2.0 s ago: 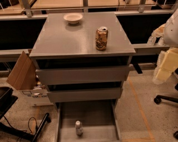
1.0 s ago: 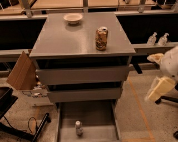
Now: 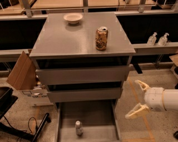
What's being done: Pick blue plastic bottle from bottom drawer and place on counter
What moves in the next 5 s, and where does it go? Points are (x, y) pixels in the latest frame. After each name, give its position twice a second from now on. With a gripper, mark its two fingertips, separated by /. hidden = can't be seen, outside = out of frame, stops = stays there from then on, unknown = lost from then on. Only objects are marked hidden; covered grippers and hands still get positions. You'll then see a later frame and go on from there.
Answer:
robot gripper: (126, 117)/(135, 81) (120, 120)/(130, 87) (114, 124)/(124, 93) (107, 127)/(117, 98) (100, 129)/(107, 101) (92, 132)/(97, 105) (83, 135)/(88, 110) (79, 137)/(83, 114) (76, 137)/(78, 117) (75, 133)/(76, 120) (73, 130)/(75, 119)

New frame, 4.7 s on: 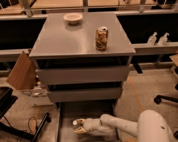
clear plastic bottle with white cap: (78, 128) (77, 126) (76, 124) (75, 116) (71, 95) (68, 74) (64, 62) (62, 56) (65, 43) (70, 28) (69, 27)
robot gripper: (74, 131)/(76, 120) (72, 129)/(75, 118) (70, 126)/(74, 116) (67, 117)/(72, 107) (62, 96)/(68, 86) (57, 74)/(64, 64) (52, 63)/(60, 53) (50, 57)/(58, 47) (53, 42)/(61, 35) (59, 26)/(67, 22) (59, 25)/(66, 21)

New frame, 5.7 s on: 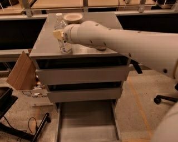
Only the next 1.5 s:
robot gripper: (53, 33)/(61, 28) (53, 33)/(60, 28) (52, 34)/(60, 28) (46, 37)/(63, 25)

